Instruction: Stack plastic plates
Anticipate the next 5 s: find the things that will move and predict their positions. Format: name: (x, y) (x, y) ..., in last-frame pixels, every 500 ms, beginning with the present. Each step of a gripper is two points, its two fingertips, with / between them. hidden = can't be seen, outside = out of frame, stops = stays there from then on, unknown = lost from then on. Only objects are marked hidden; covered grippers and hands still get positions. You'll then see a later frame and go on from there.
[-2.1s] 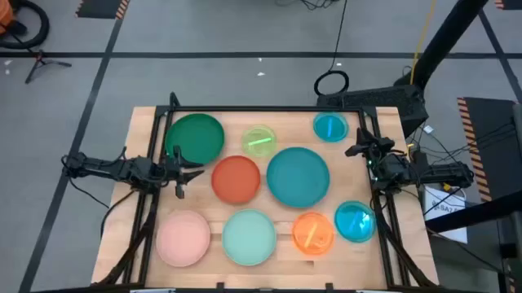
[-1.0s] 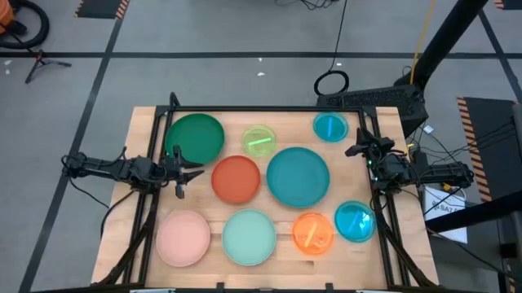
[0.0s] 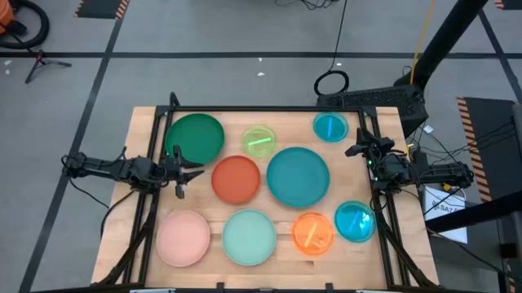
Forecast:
robot's left gripper: (204, 166)/(205, 172) (204, 166)/(205, 172) (203, 164)/(203, 170) (194, 155)/(194, 161) (160, 131)/(158, 136) (159, 123)/(158, 129) (214, 139)/(216, 144) (237, 151)/(240, 156) (253, 148)/(256, 153) (259, 149)/(263, 153) (272, 153)/(276, 156)
robot's right gripper: (359, 128)/(363, 128) (359, 128)/(363, 128) (359, 128)/(363, 128) (359, 128)/(363, 128) (356, 125)/(359, 123) (363, 116)/(367, 114) (352, 116)/(356, 113) (352, 115)/(356, 113) (332, 132)/(336, 128) stops

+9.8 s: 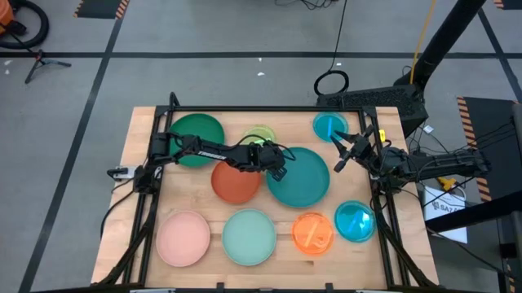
large teal plate: (298, 177) (298, 177) (299, 178) (300, 177) (301, 173) (299, 165) (299, 169) (299, 172) stops
robot's left gripper: (270, 156)/(278, 163) (272, 155)/(279, 162) (276, 158)/(276, 158) (280, 153)/(280, 153) (286, 144)/(286, 144) (284, 137)/(284, 137) (284, 147)/(284, 147) (283, 146)/(285, 149) (278, 140)/(286, 149) (279, 141)/(287, 151) (281, 147)/(287, 157)

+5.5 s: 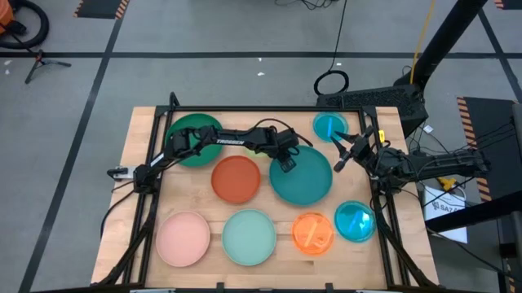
large teal plate: (301, 175) (306, 173) (301, 163) (269, 140) (247, 127) (219, 130) (191, 130) (191, 136) stops
robot's left gripper: (283, 152)/(286, 156) (291, 151)/(291, 151) (292, 131)/(292, 132) (256, 112)/(257, 112) (229, 95)/(229, 95) (198, 107)/(199, 107) (164, 115)/(164, 115) (164, 120)/(166, 120) (164, 120)/(167, 121) (168, 119)/(176, 121) (203, 120)/(209, 127)

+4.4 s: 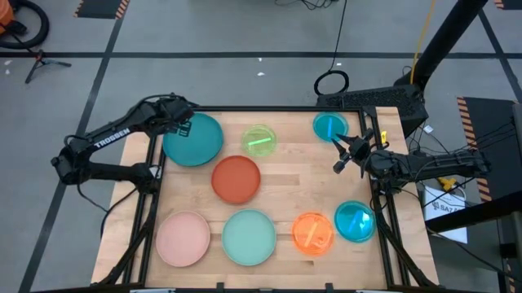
robot's left gripper: (163, 119)/(171, 122) (196, 116)/(203, 121) (220, 149)/(223, 157) (224, 155)/(226, 164) (226, 167)/(227, 175) (212, 182)/(218, 185) (209, 185)/(216, 187) (209, 184)/(216, 185) (205, 182)/(212, 182) (205, 187)/(207, 187) (211, 187)/(213, 188)
robot's right gripper: (331, 139)/(335, 135) (332, 135)/(335, 132) (316, 144)/(318, 140) (291, 147)/(294, 143) (285, 156)/(287, 152) (288, 158)/(290, 153) (292, 160)/(294, 155) (299, 162)/(300, 157) stops

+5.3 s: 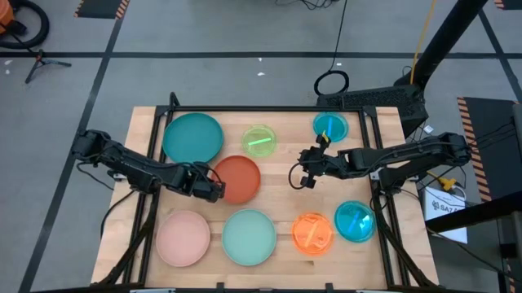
rust red plate: (236, 179) (236, 179) (236, 179) (236, 179) (238, 180) (242, 181) (245, 180) (237, 163) (213, 141) (197, 137) (196, 138)
robot's left gripper: (209, 186)/(213, 186) (207, 185)/(217, 186) (210, 183)/(220, 184) (214, 186)/(224, 187) (217, 186)/(223, 186) (220, 182)/(222, 182) (223, 173)/(224, 173) (216, 150)/(218, 150) (192, 124)/(193, 125) (180, 123)/(181, 123) (176, 126)/(177, 126)

